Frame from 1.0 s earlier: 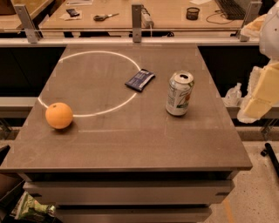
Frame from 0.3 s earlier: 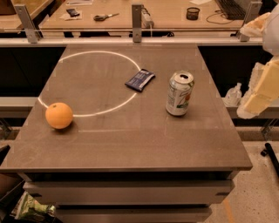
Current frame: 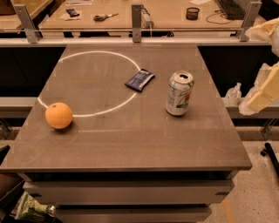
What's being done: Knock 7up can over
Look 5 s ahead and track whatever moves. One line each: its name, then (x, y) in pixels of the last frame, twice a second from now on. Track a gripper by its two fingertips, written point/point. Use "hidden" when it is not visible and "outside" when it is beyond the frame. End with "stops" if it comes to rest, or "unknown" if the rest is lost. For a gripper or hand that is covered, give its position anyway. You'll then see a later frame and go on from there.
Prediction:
white gripper with yellow fingers: (242, 111)/(247, 33) (230, 109)/(241, 39) (214, 109)/(229, 47) (202, 111)/(216, 54) (193, 111)/(206, 60) (186, 113)/(199, 64) (180, 115)/(194, 69) (179, 116)/(192, 74) (177, 116)/(190, 80) (176, 110)/(187, 84) (175, 103)/(183, 88)

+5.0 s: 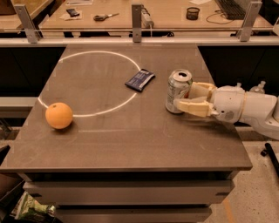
silver 7up can: (178, 91) (179, 87) (180, 83) (180, 79) (182, 78) (182, 84) (182, 93) (182, 100) (182, 105) stops
white gripper with yellow fingers: (175, 103)/(183, 88) (176, 99)/(183, 83) (177, 95)/(183, 79) (178, 91)/(184, 75) (180, 88)/(184, 72) (179, 94)/(184, 78) (179, 101)/(183, 87) (179, 109)/(184, 95) (179, 115)/(184, 100) stops

